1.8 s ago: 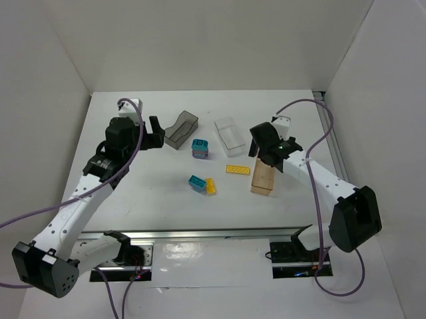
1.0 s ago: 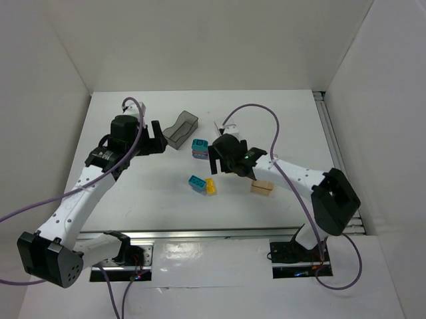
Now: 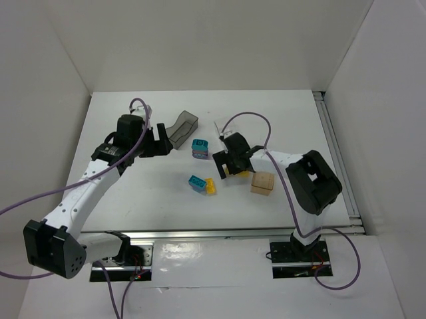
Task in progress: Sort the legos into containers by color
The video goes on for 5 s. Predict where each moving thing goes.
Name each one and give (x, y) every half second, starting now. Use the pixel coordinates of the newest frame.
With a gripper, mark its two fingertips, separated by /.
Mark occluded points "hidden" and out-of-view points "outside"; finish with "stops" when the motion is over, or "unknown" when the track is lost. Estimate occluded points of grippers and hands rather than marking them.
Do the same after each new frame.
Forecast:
long yellow lego plate: (238, 169) (240, 169) (243, 168) (265, 171) hidden (267, 175) (267, 175) (267, 175) (267, 175) hidden (267, 175)
short yellow lego brick: (210, 186) (210, 186) (210, 186) (210, 186) (210, 186) hidden hidden hidden (266, 181) hidden hidden
robot's left gripper: (148, 148)/(169, 146) (152, 148)/(173, 147) (153, 148)/(173, 147) (156, 149)/(176, 148) (155, 150)/(175, 149) (151, 150)/(172, 148) (151, 150)/(172, 147) (154, 152)/(175, 149) (172, 158)/(189, 162) (158, 153)/(178, 154) (131, 151)/(152, 145)
robot's right gripper: (222, 175)/(240, 167) (216, 179)/(226, 176) (230, 166)/(238, 165) (264, 163)/(271, 166) (238, 164)/(257, 165) (206, 199)/(223, 189) (208, 189)/(215, 186) (241, 165)/(250, 165) (263, 167)/(276, 170) (226, 169)/(244, 164) (196, 191)/(211, 174)

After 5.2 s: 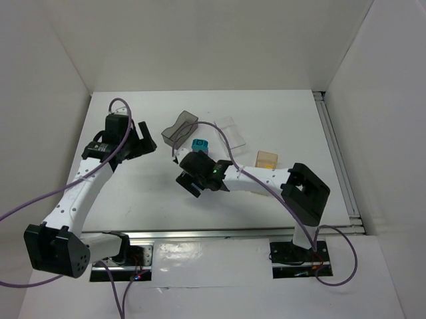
rectangular teal lego brick: hidden hidden hidden (203, 164) (207, 167) (208, 166) (231, 137) (229, 128) (234, 145) hidden hidden
plain purple lego piece: (198, 184) hidden (198, 179) (202, 170) (204, 173) (205, 173) (206, 170) (188, 149) (182, 140) (179, 140) hidden
small teal lego brick: (198, 187) hidden (198, 181) (199, 174) (199, 178) (198, 177) (199, 174) (183, 154) (178, 146) (178, 144) (176, 144)
robot's left gripper: (132, 153)/(153, 146) (133, 154)/(154, 148) (138, 155)/(158, 150) (178, 155)/(187, 162) (196, 163)/(198, 171) (203, 168)/(203, 170) (202, 165)/(204, 167) (182, 146)/(185, 146) (175, 141)/(178, 140) stops
robot's right gripper: (195, 186)/(209, 169) (197, 179)/(208, 167) (196, 176)/(202, 170) (207, 165)/(211, 160) (206, 170)/(208, 167) (205, 168)/(207, 165) (229, 139)/(233, 139) (226, 129)/(235, 130) (219, 130)/(236, 132) (181, 154)/(198, 154) (172, 151)/(185, 151)

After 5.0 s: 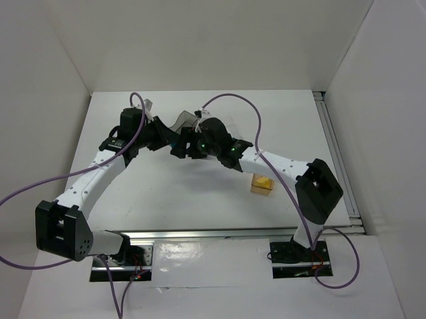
plain purple lego piece: hidden hidden (180, 127) (181, 124) (178, 132) (176, 135) (176, 135) (176, 135) (176, 135) (176, 135) hidden
small teal lego brick: (176, 144) hidden (195, 142) (230, 142) (230, 139) (227, 136) hidden hidden hidden hidden (228, 133)
rounded teal lego brick: hidden hidden (200, 145) (200, 145) (200, 145) (200, 145) (200, 145) (199, 145) (200, 144) (210, 146) (218, 153)
purple lego piece with orange pattern: hidden hidden (200, 151) (200, 151) (200, 151) (200, 151) (200, 151) (200, 151) (200, 150) (208, 154) (213, 161)
rounded purple lego brick with blue flower: hidden (200, 156) (200, 156) (200, 156) (200, 156) (200, 156) (200, 156) (199, 155) (200, 154) (206, 158) (209, 168)
robot's left gripper: (173, 140)/(177, 139) (173, 141)/(177, 139) (175, 128)/(179, 126) (176, 125)/(180, 124) (170, 125)/(186, 119) (159, 120)/(176, 115) (152, 144)/(170, 141) (151, 146)/(169, 143) (152, 148)/(169, 145) (179, 155)/(192, 156) (201, 154)/(207, 160)
robot's right gripper: (172, 151)/(185, 151) (173, 148)/(180, 148) (192, 145)/(200, 145) (229, 133)/(237, 134) (228, 132)/(236, 133) (219, 132)/(234, 132) (200, 153)/(216, 139) (196, 153)/(209, 140) (198, 147)/(203, 141) (213, 145)/(219, 142) (220, 155)/(224, 153)

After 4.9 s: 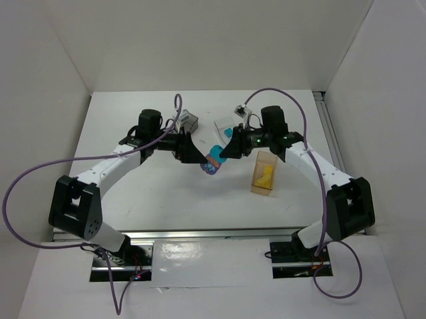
rounded teal lego brick: (218, 154) (218, 152) (218, 149) (229, 131) (231, 130) hidden hidden (227, 132) hidden (227, 132) (227, 132)
purple lego piece with orange pattern: (214, 161) (212, 160) (211, 159) (203, 152) (196, 146) (193, 136) (193, 131) (193, 130) (191, 132) (190, 136) (191, 136)
rounded purple lego brick with blue flower: (210, 167) (208, 168) (207, 166) (199, 160) (193, 154) (191, 144) (191, 139) (190, 139) (188, 140) (186, 144) (187, 145)
robot's left gripper: (200, 154)/(206, 160) (209, 158)/(211, 164) (209, 160)/(210, 162) (199, 156)/(202, 156) (190, 149)/(194, 150) (188, 140)/(191, 140) (192, 134)/(194, 133) stops
robot's right gripper: (220, 155)/(224, 152) (219, 153)/(221, 151) (221, 150)/(223, 148) (228, 128)/(235, 128) (224, 132)/(239, 132) (215, 136)/(229, 134) (199, 142)/(205, 141) (194, 141)/(198, 140) (192, 140)/(194, 140) (190, 145)/(192, 144) (192, 147)/(194, 146)

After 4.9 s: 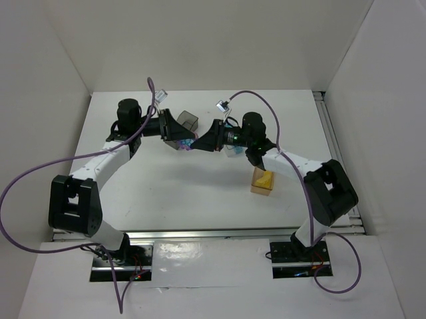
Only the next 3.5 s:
purple lego piece with orange pattern: (190, 137) (195, 135) (194, 121) (186, 127) stops
rounded purple lego brick with blue flower: (186, 144) (191, 148) (202, 158) (208, 155) (206, 148) (187, 120) (174, 132) (173, 137)
robot's left gripper: (192, 136)/(194, 136) (195, 137)/(197, 136) (190, 119)/(193, 117) (175, 123)/(181, 121) (170, 124)/(186, 118) (132, 115)/(149, 106) (130, 129)/(146, 120) (128, 133)/(146, 124)
robot's right gripper: (191, 146)/(193, 145) (195, 150)/(199, 148) (206, 161)/(211, 160) (214, 159)/(220, 157) (211, 153)/(216, 152) (188, 121)/(194, 120) (183, 123)/(199, 121) (248, 121)/(271, 127)

